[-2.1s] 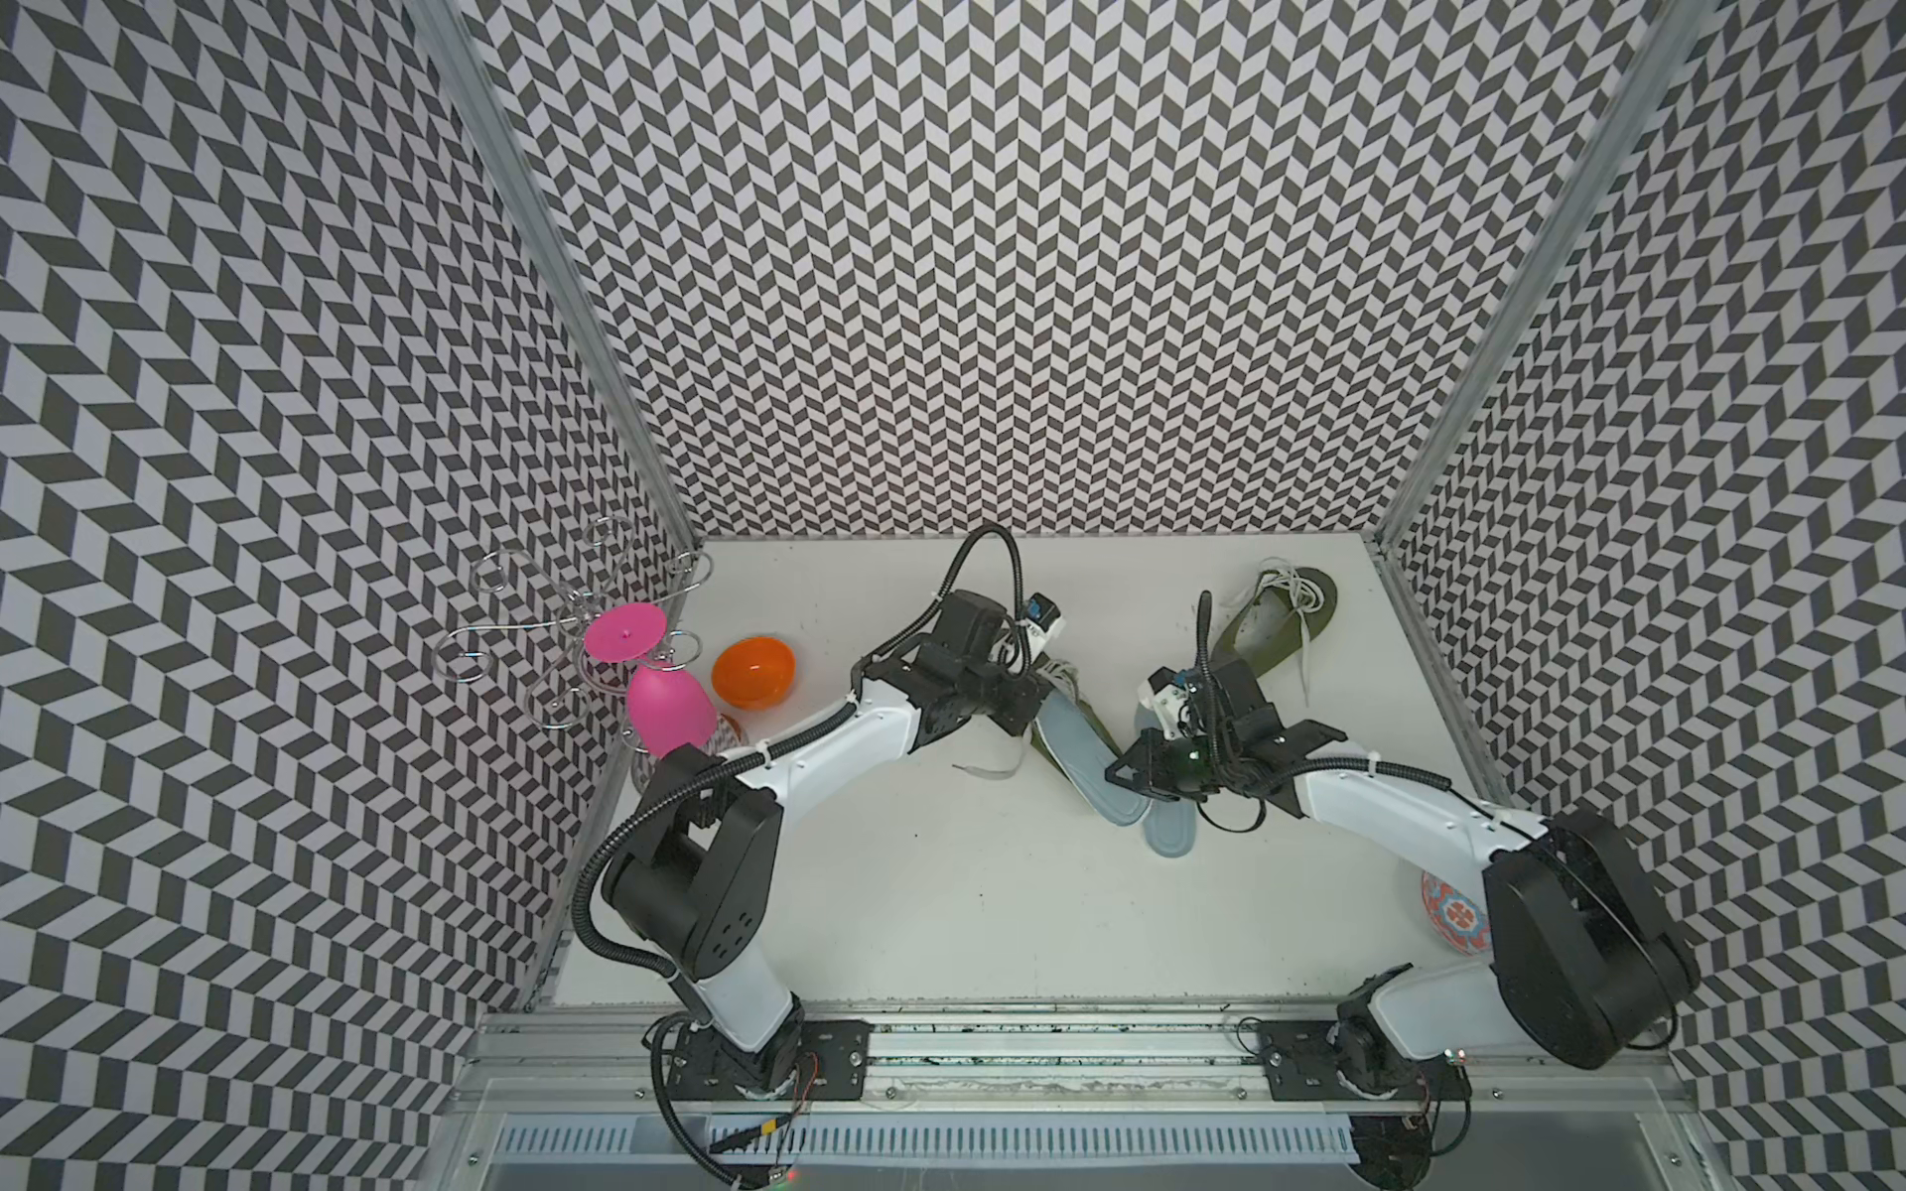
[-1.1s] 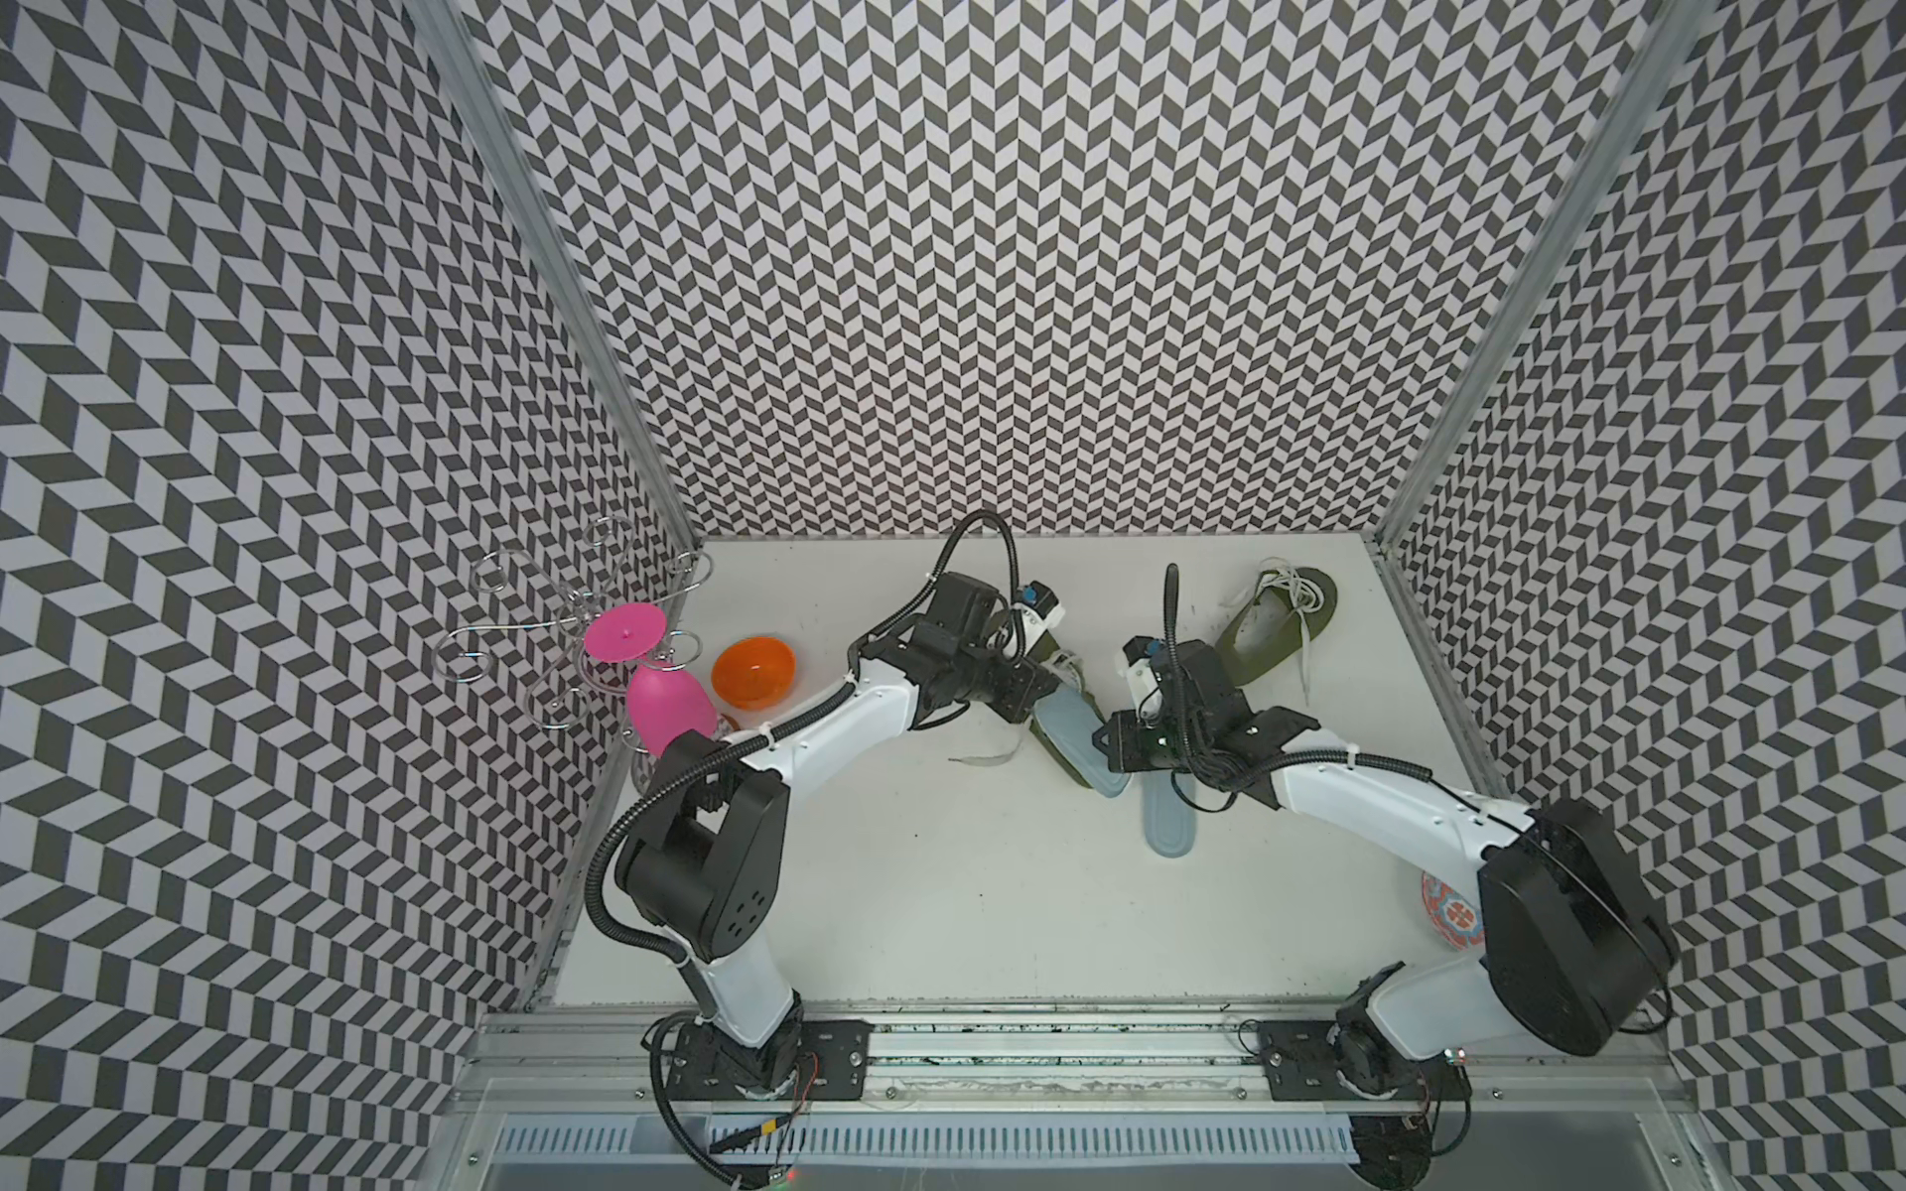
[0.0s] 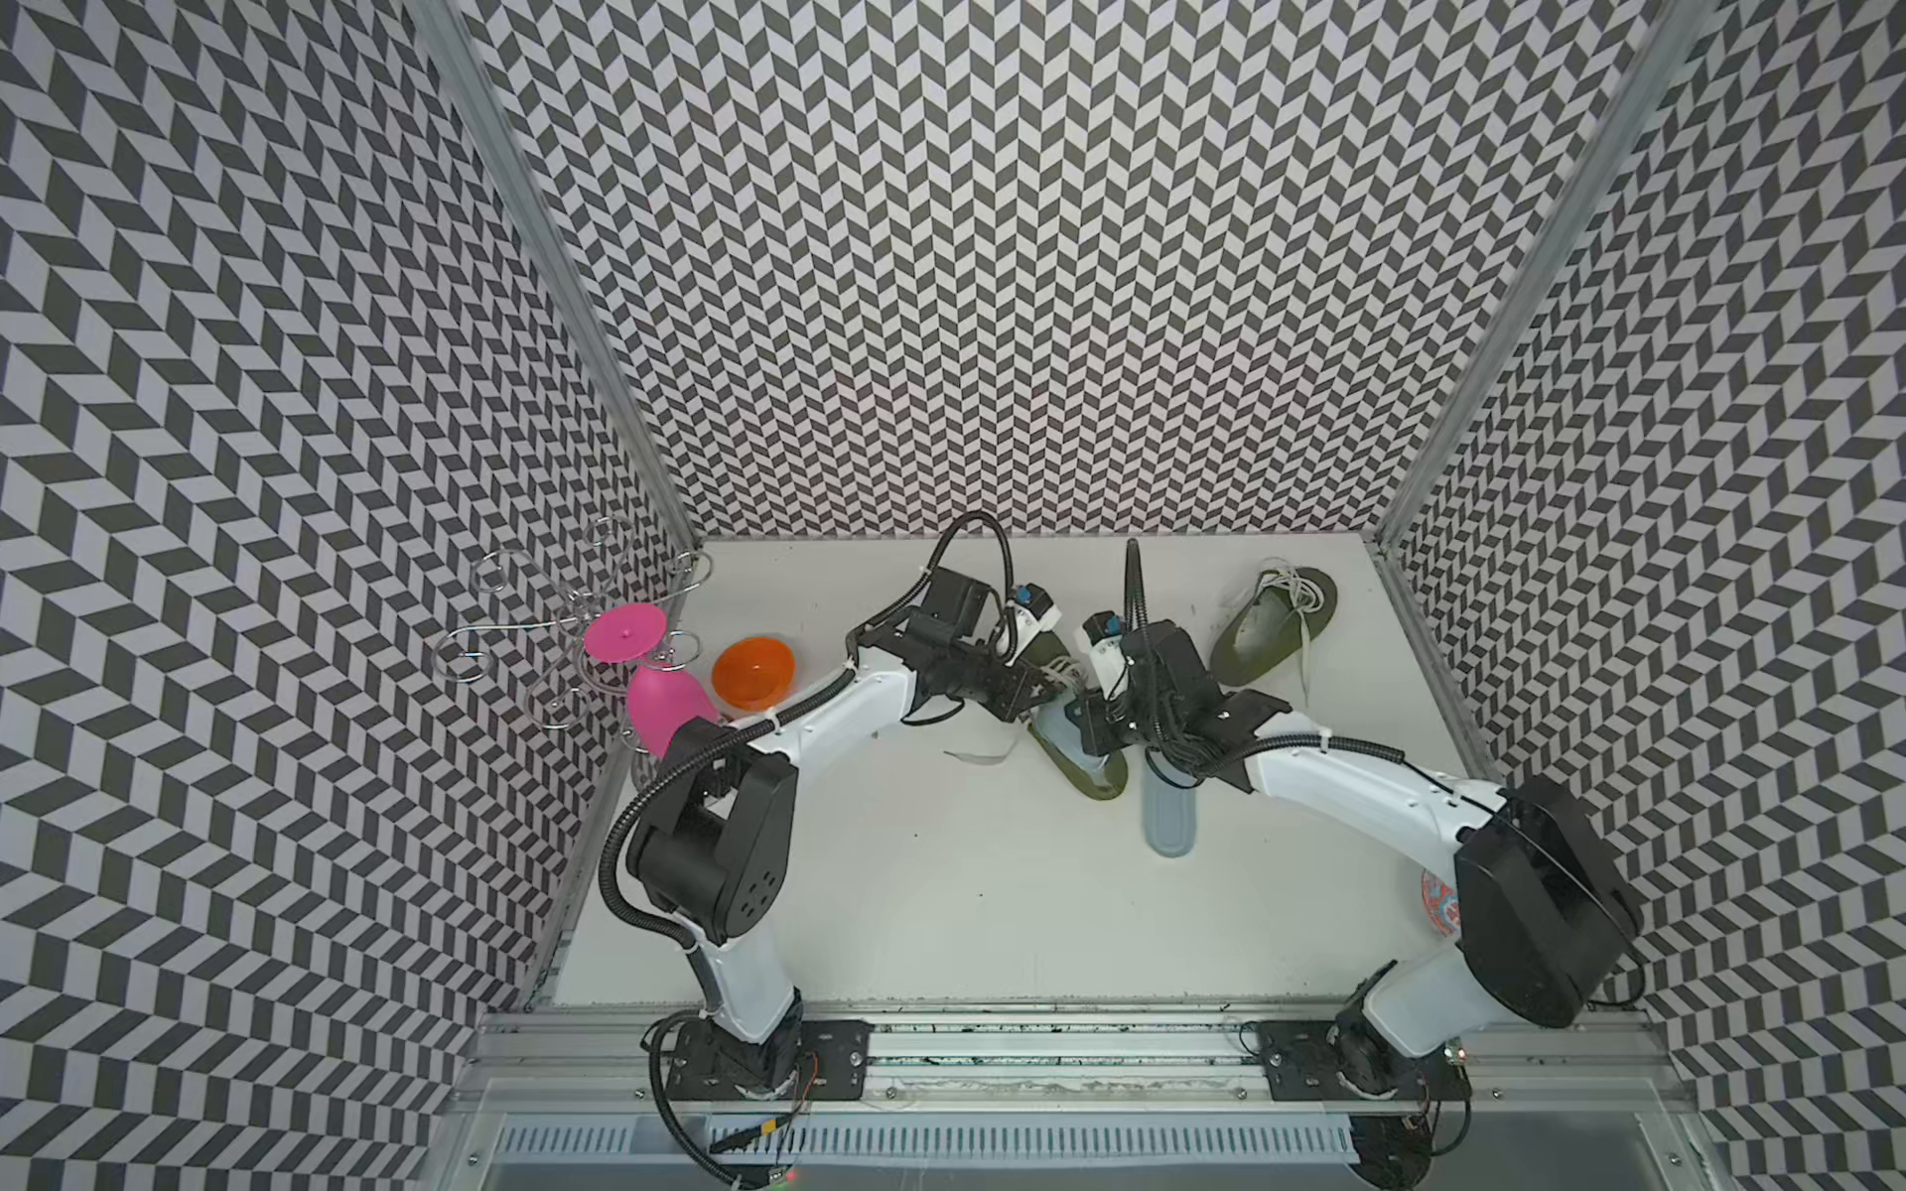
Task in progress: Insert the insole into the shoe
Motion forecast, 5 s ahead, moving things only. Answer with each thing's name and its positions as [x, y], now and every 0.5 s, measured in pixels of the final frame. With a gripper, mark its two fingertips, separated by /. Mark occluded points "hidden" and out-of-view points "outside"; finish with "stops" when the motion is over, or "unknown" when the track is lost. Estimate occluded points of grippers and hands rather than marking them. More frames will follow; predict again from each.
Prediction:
olive green shoe: [1069, 718] [1069, 720] [1069, 724] [1062, 731] [1052, 738] [1040, 750] [1039, 753] [1045, 756] [1040, 748] [1047, 736] [1054, 729]
robot's right gripper: [1069, 709]/[1073, 708] [1072, 719]/[1075, 717] [1076, 712]/[1080, 710] [1076, 716]/[1079, 714] [1056, 739]/[1059, 737] [1056, 753]/[1068, 751] [1069, 695]/[1103, 686] [1090, 744]/[1125, 733] [1081, 724]/[1122, 710] [1098, 762]/[1140, 744] [1081, 731]/[1124, 719]

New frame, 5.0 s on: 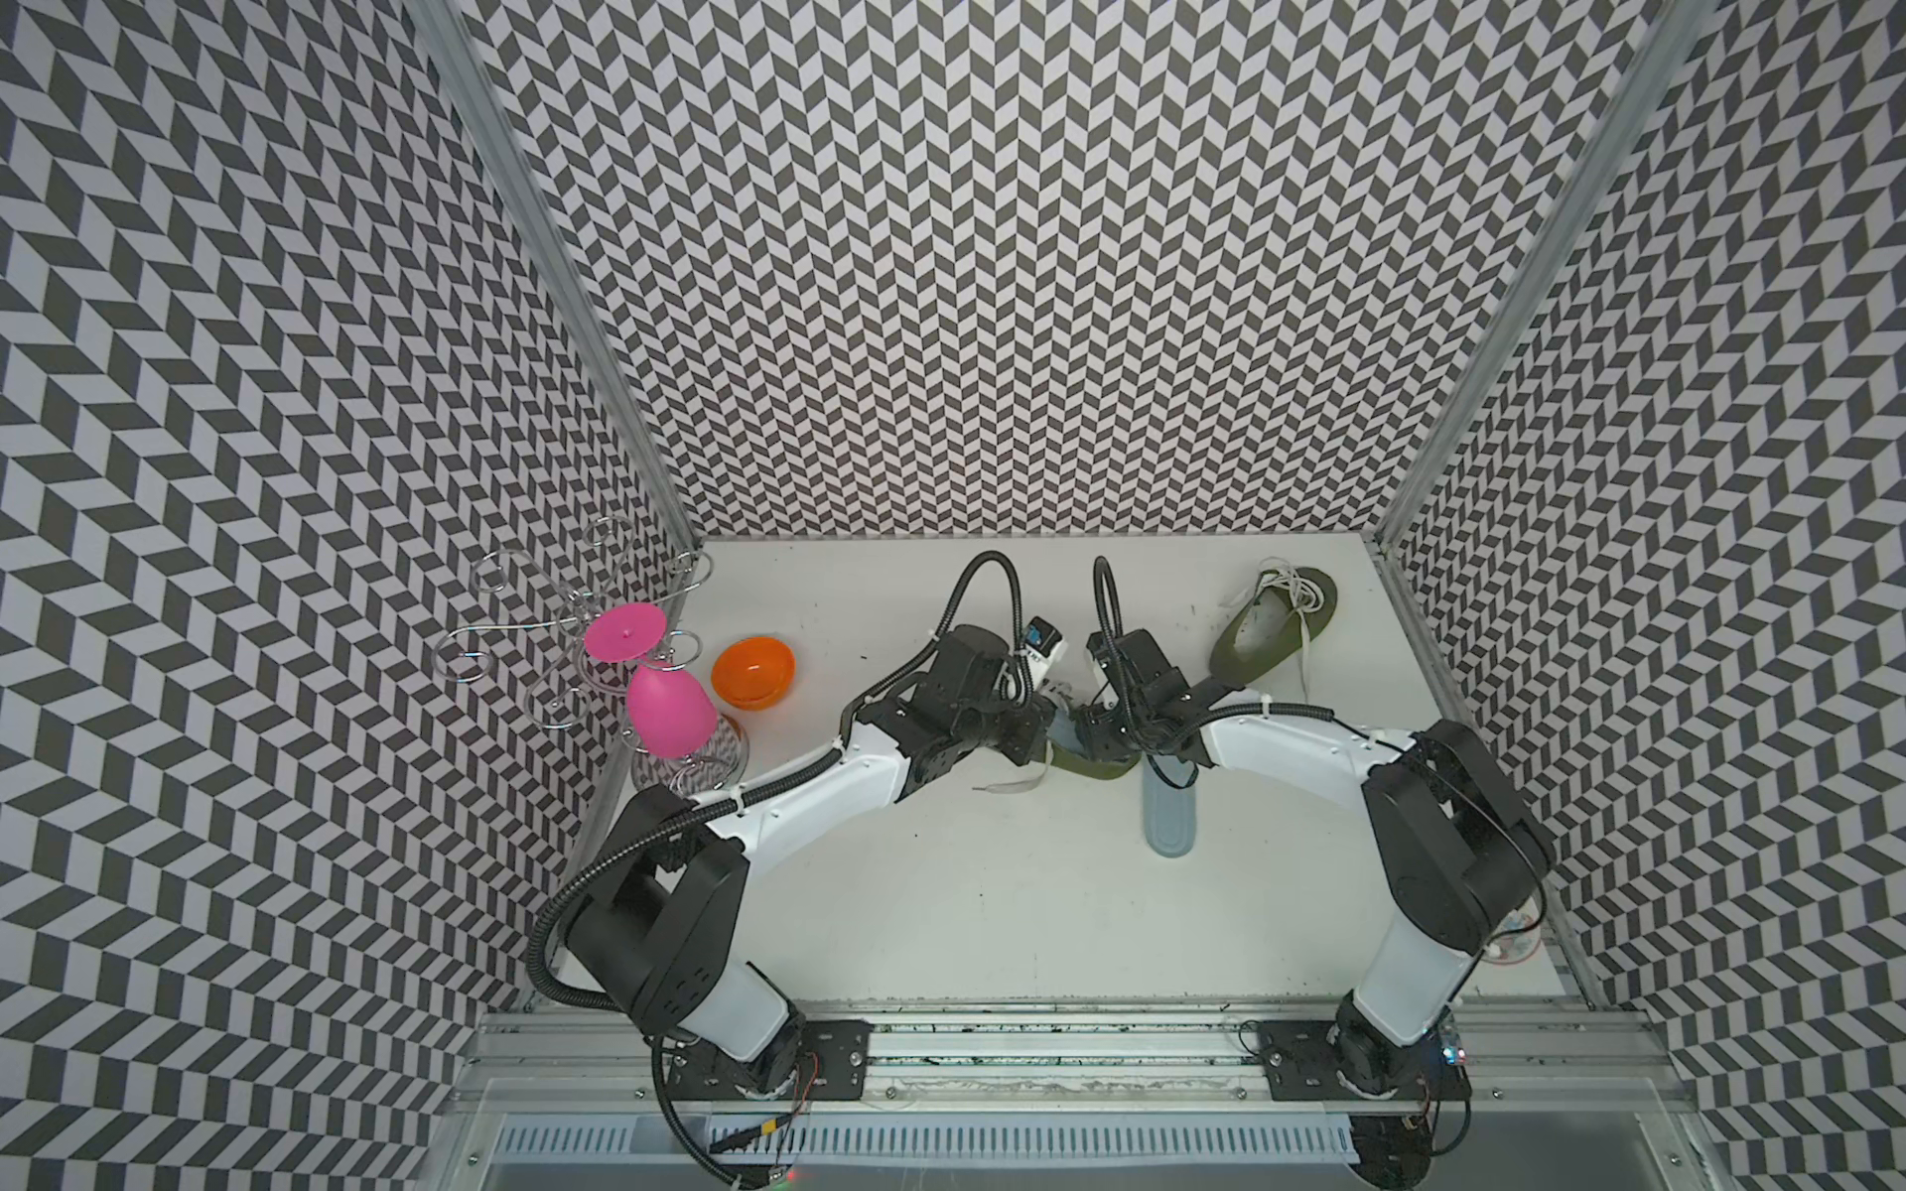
olive green shoe: [1054, 729] [1057, 725] [1060, 724] [1050, 725] [1021, 690] [996, 647] [982, 631] [969, 614] stops
light blue insole: [1060, 724] [1065, 721] [1065, 718] [1054, 720] [1026, 688] [999, 650] [984, 634] [969, 617] hidden hidden hidden
robot's left gripper: [1056, 708]/[1057, 709] [1038, 697]/[1040, 699] [1025, 694]/[1027, 695] [1026, 680]/[1027, 681] [1009, 637]/[1012, 640] [967, 596]/[972, 601] [932, 541]/[956, 565] [996, 567]/[1033, 577] [1025, 654]/[1065, 660] stops
robot's right gripper: [1081, 731]/[1124, 719] [1120, 736]/[1165, 727] [1106, 701]/[1148, 694] [1083, 744]/[1116, 737] [1027, 741]/[1057, 740] [1058, 703]/[1089, 704] [1072, 717]/[1105, 717] [1131, 675]/[1167, 680] [1232, 605]/[1269, 620] [1224, 639]/[1259, 650] [1208, 604]/[1236, 611]

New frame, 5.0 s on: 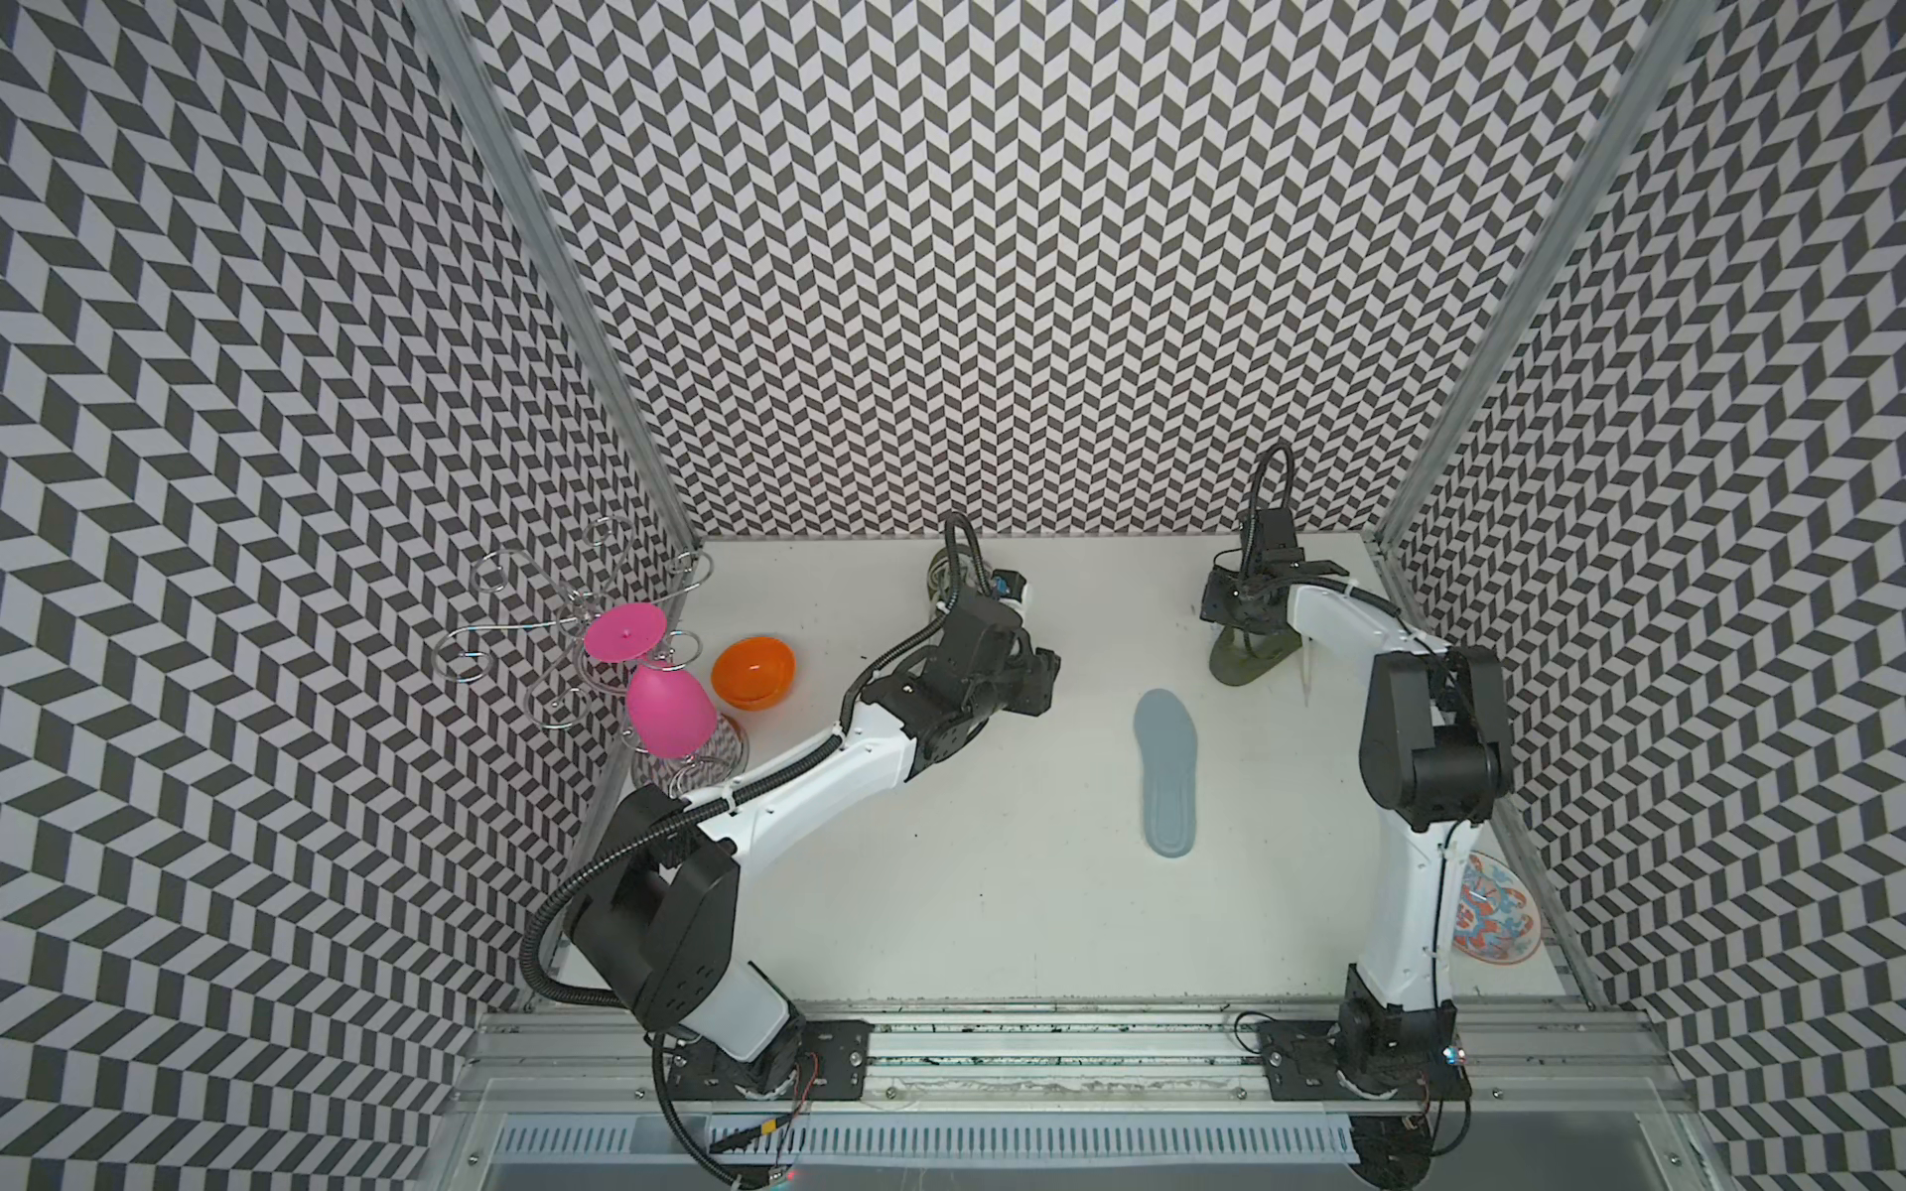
olive green shoe: [1275, 625] [1228, 628] [1134, 639] [1093, 703] [1090, 765] [1090, 765] [1093, 765] [1096, 765] [1099, 765] [1079, 762] [1058, 765]
robot's left gripper: [1016, 655]/[1056, 662] [1004, 651]/[1044, 656] [970, 626]/[1011, 628] [929, 608]/[970, 606] [942, 622]/[984, 622] [999, 694]/[1071, 707] [1005, 754]/[1075, 766] [1019, 740]/[1078, 750] [1030, 738]/[1055, 743] [1025, 763]/[1028, 764] [984, 767]/[1046, 782]
robot's right gripper: [1208, 603]/[1238, 611] [1220, 619]/[1222, 619] [1143, 592]/[1145, 592] [1090, 727]/[1093, 726] [1053, 800]/[1078, 792] [1112, 753]/[1152, 746] [1103, 773]/[1143, 765] [1107, 773]/[1141, 767] [1126, 766]/[1135, 765] [1096, 757]/[1099, 756] [1063, 746]/[1087, 736]

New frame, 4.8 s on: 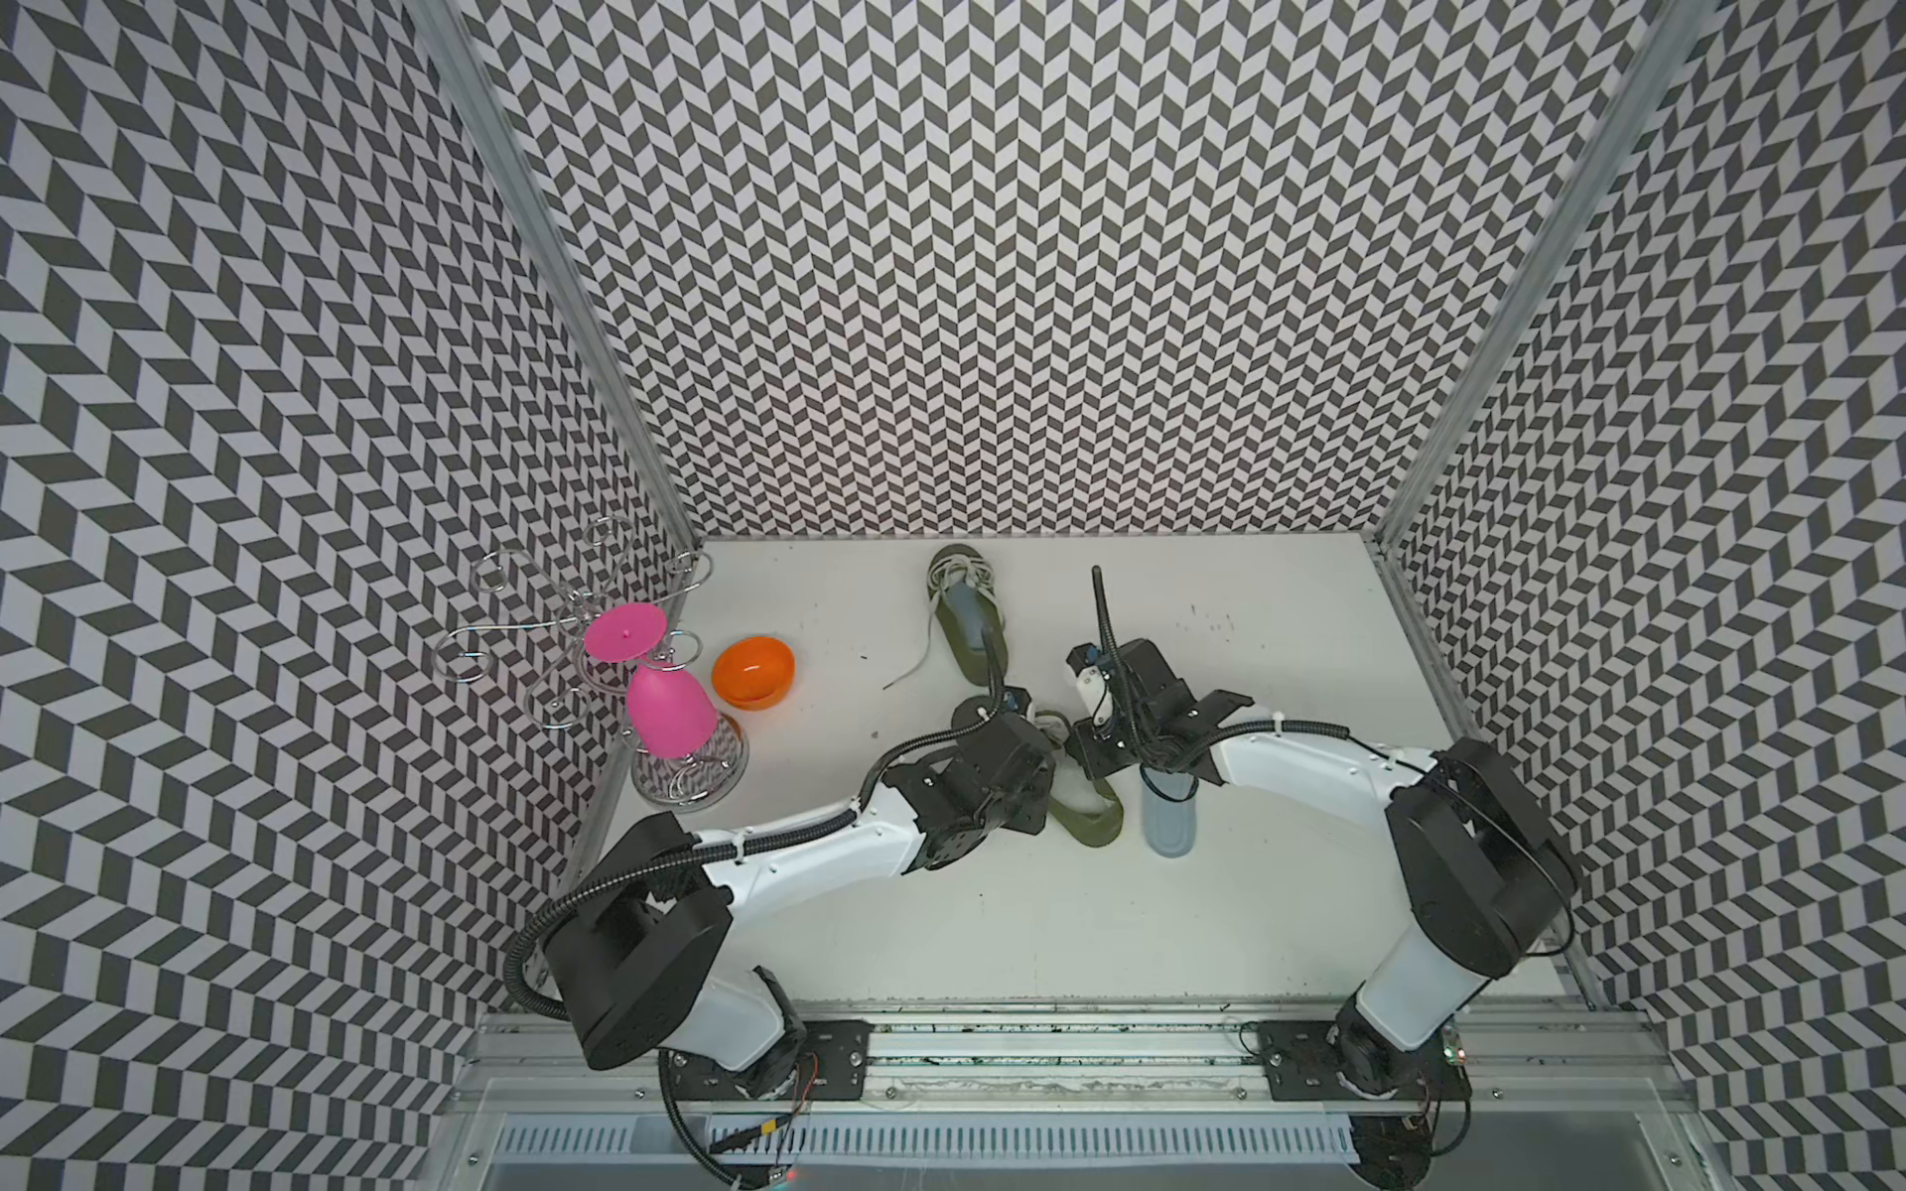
robot's left gripper: [1006, 777]/[1046, 785] [988, 720]/[1060, 750] [1022, 718]/[1072, 777] [1009, 699]/[1047, 756] [1008, 696]/[1045, 742] [1009, 702]/[1051, 760] [1004, 721]/[1021, 746] [1022, 720]/[1024, 722] [1018, 733]/[1020, 734] [1024, 743]/[1025, 744] [1022, 751]/[1024, 752]
robot's right gripper: [1067, 747]/[1077, 743] [1082, 741]/[1113, 730] [1116, 734]/[1150, 729] [1116, 734]/[1150, 729] [1119, 749]/[1153, 743] [1119, 749]/[1153, 742] [1119, 748]/[1152, 741] [1112, 759]/[1145, 751] [1080, 770]/[1112, 758] [1081, 773]/[1108, 764] [1105, 758]/[1122, 754]

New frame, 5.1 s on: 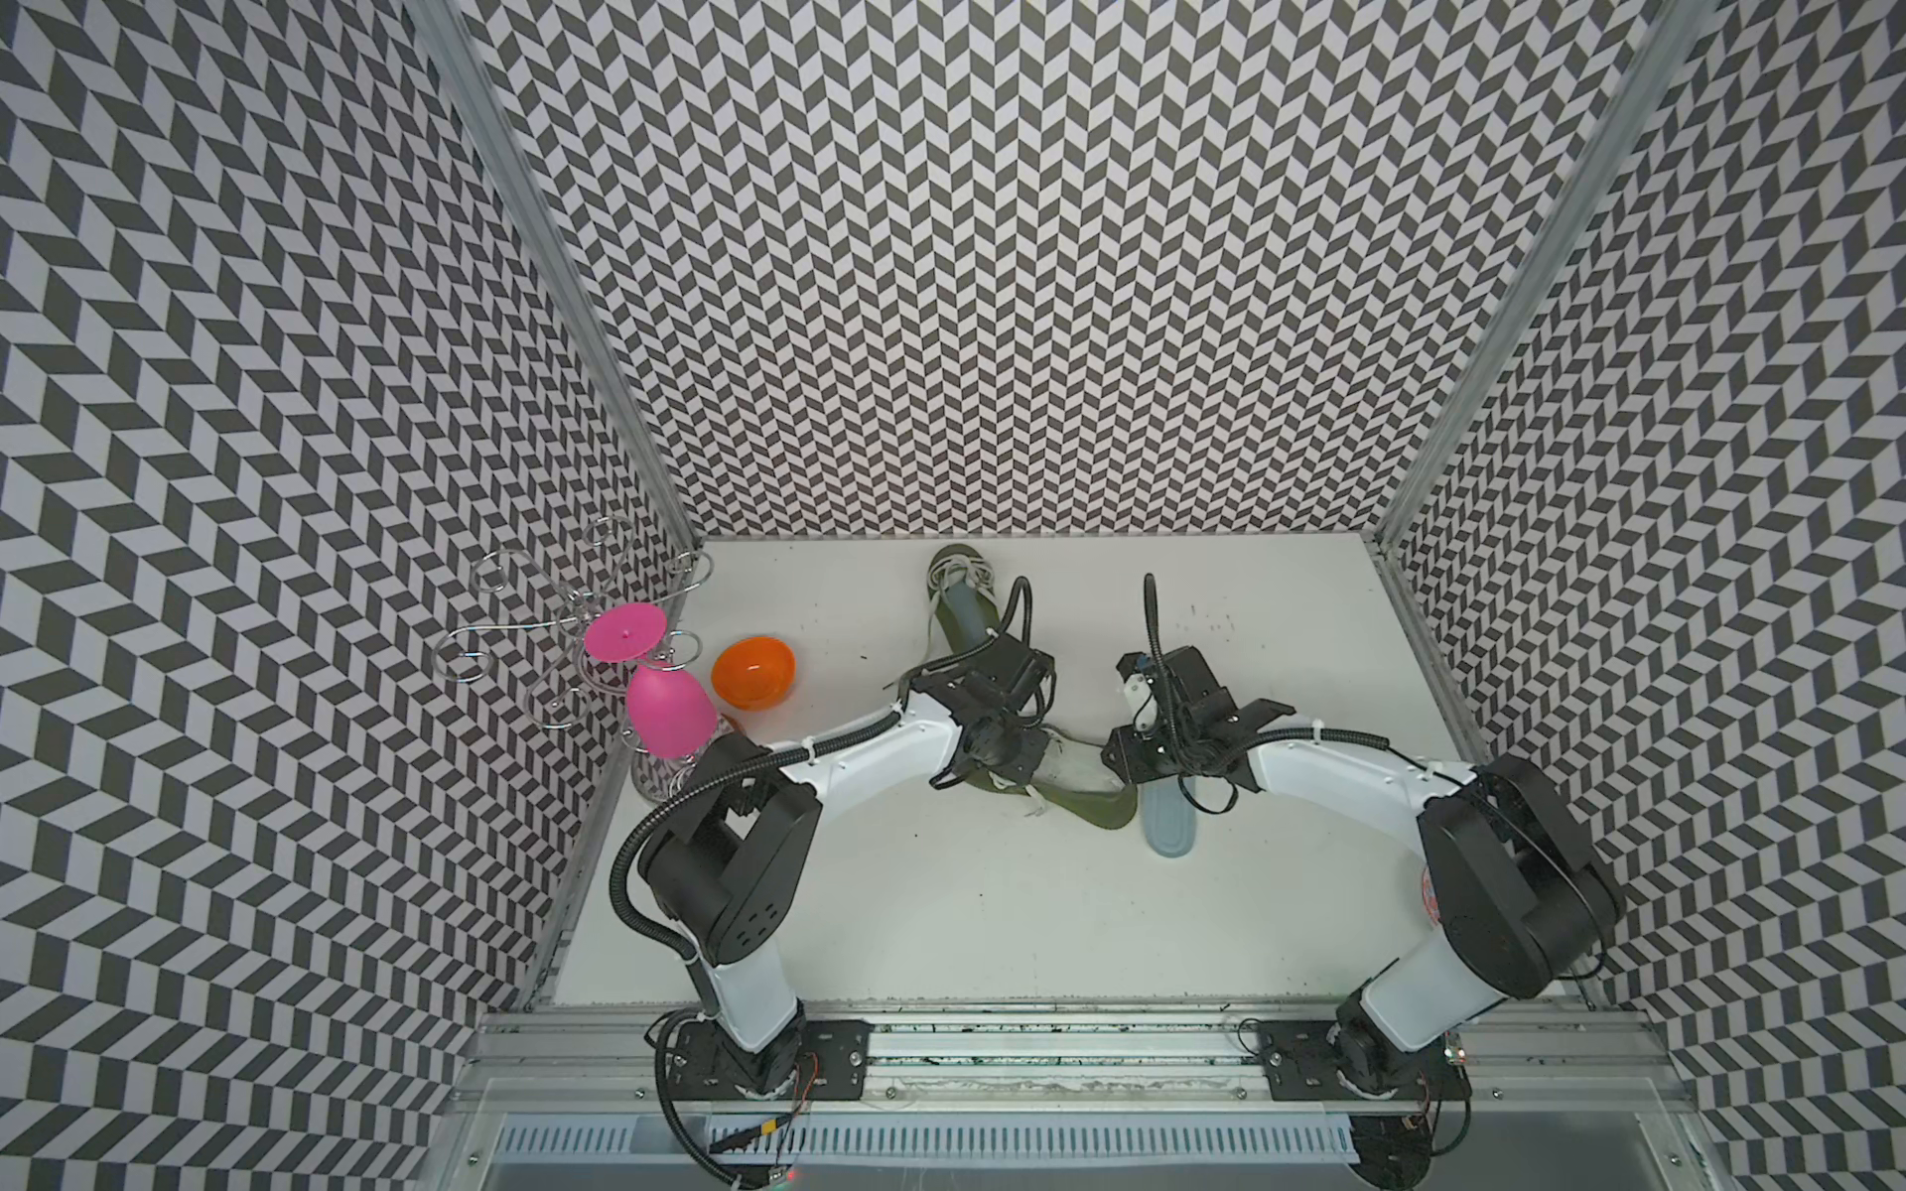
olive green shoe: [1048, 771] [1028, 768] [1019, 747] stops
light blue insole: [1167, 771] [1167, 771] [1167, 771] [1167, 771] [1167, 771] [1167, 771] [1167, 771] [1150, 745] [1122, 712] [1101, 744] [1092, 742]
robot's left gripper: [1018, 752]/[1020, 753] [999, 745]/[1001, 746] [993, 735]/[994, 735] [991, 732]/[994, 732] [985, 734]/[996, 733] [975, 712]/[1008, 712] [976, 676]/[1014, 679] [971, 653]/[1017, 663] [1018, 650]/[1060, 677] [1018, 657]/[1054, 690] [1031, 678]/[1060, 707]
robot's right gripper: [1106, 756]/[1126, 752] [1080, 756]/[1112, 747] [1099, 740]/[1124, 735] [1092, 742]/[1120, 736] [1095, 724]/[1126, 721] [1187, 759]/[1218, 764] [1183, 777]/[1202, 780] [1183, 771]/[1184, 771] [1147, 701]/[1149, 701] [1126, 735]/[1128, 734] [1112, 733]/[1114, 731]

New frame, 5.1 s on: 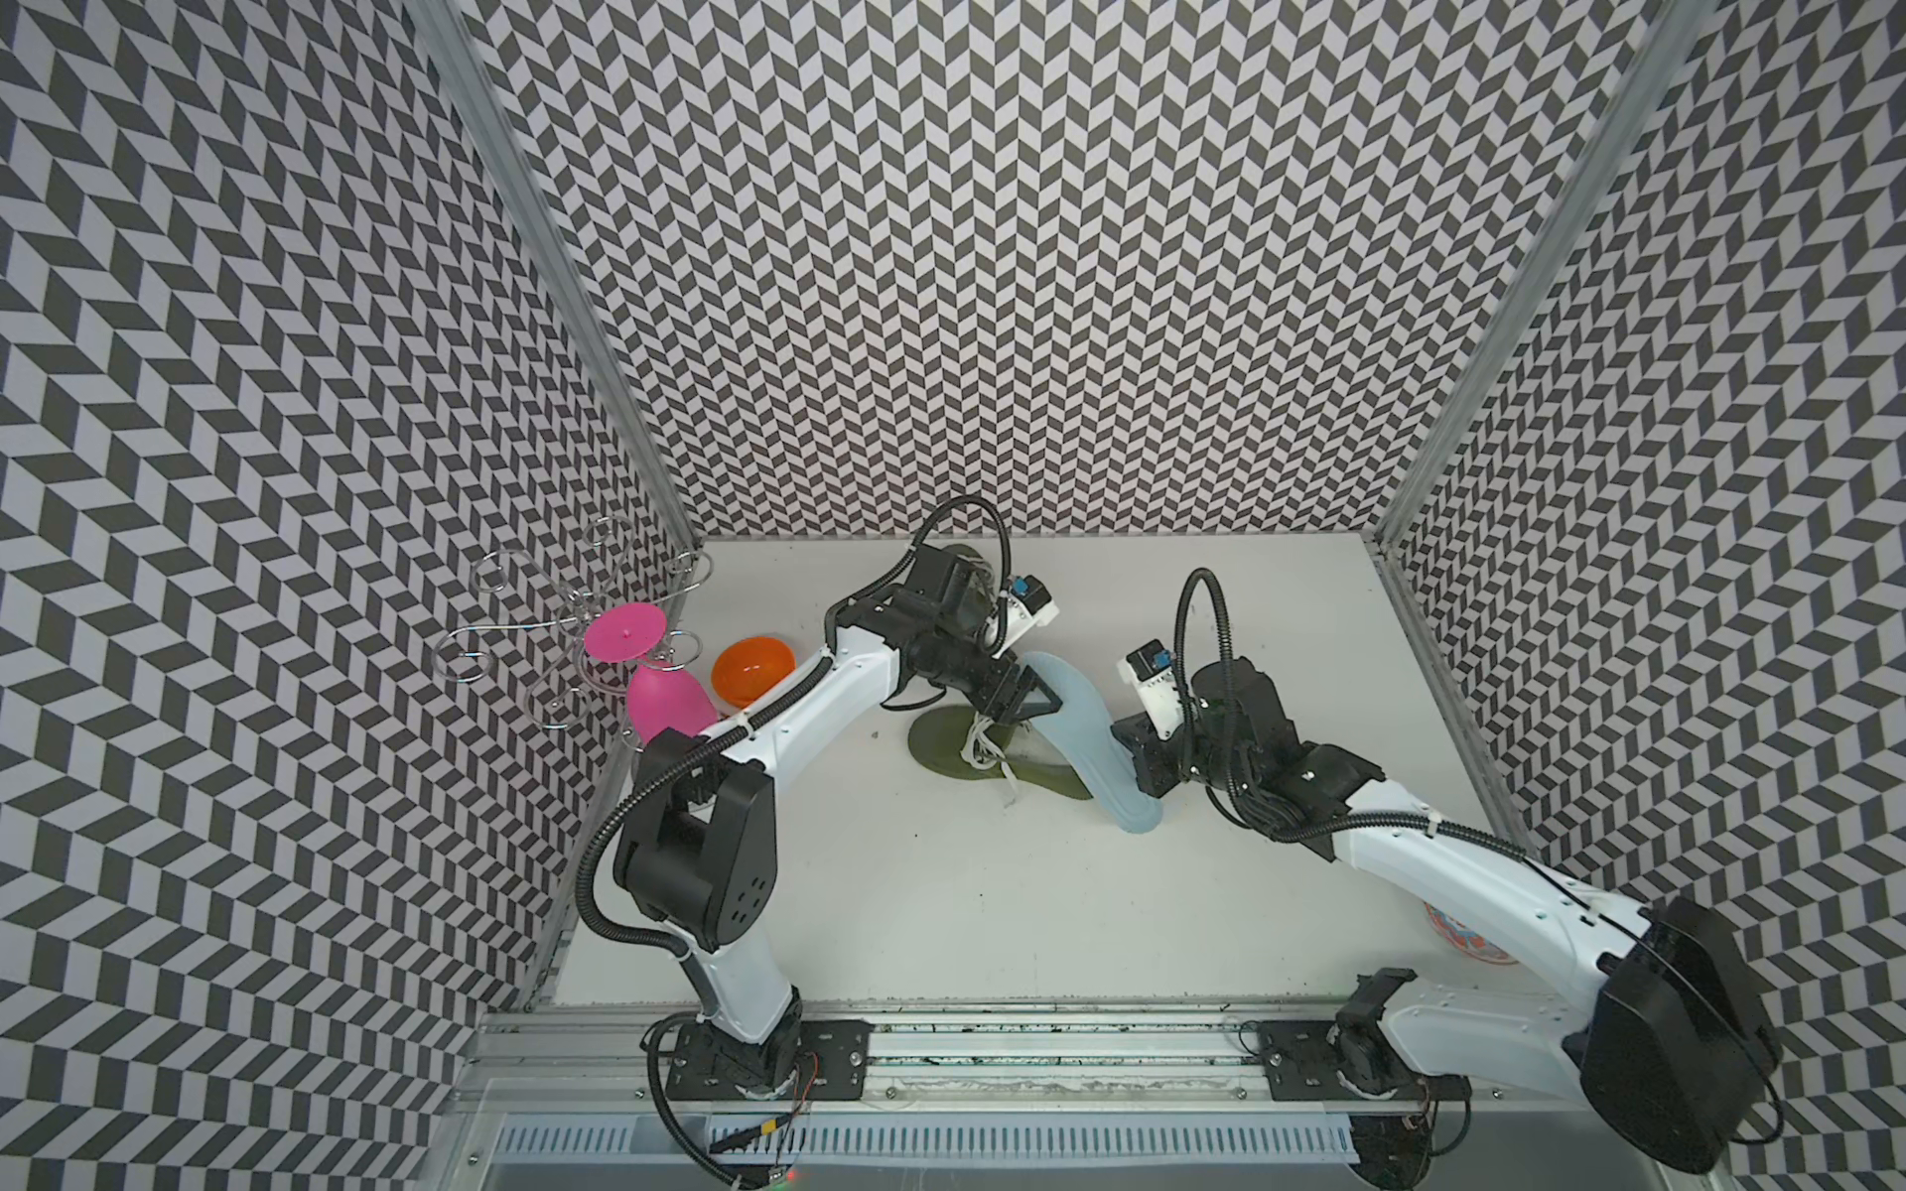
robot's left gripper: [1034, 680]/[1060, 706] [1031, 685]/[1053, 711] [1038, 703]/[1049, 717] [1050, 717]/[1051, 718] [1062, 727]/[1064, 729] [1057, 719]/[1058, 721] [1056, 714]/[1057, 715] [1051, 720]/[1053, 721] stops
robot's right gripper: [1111, 732]/[1113, 730] [1107, 744]/[1109, 743] [1110, 748]/[1112, 746] [1104, 749]/[1115, 741] [1077, 756]/[1107, 726] [1065, 766]/[1086, 735] [1064, 775]/[1093, 737] [1048, 782]/[1091, 723] [1045, 770]/[1089, 713] stops

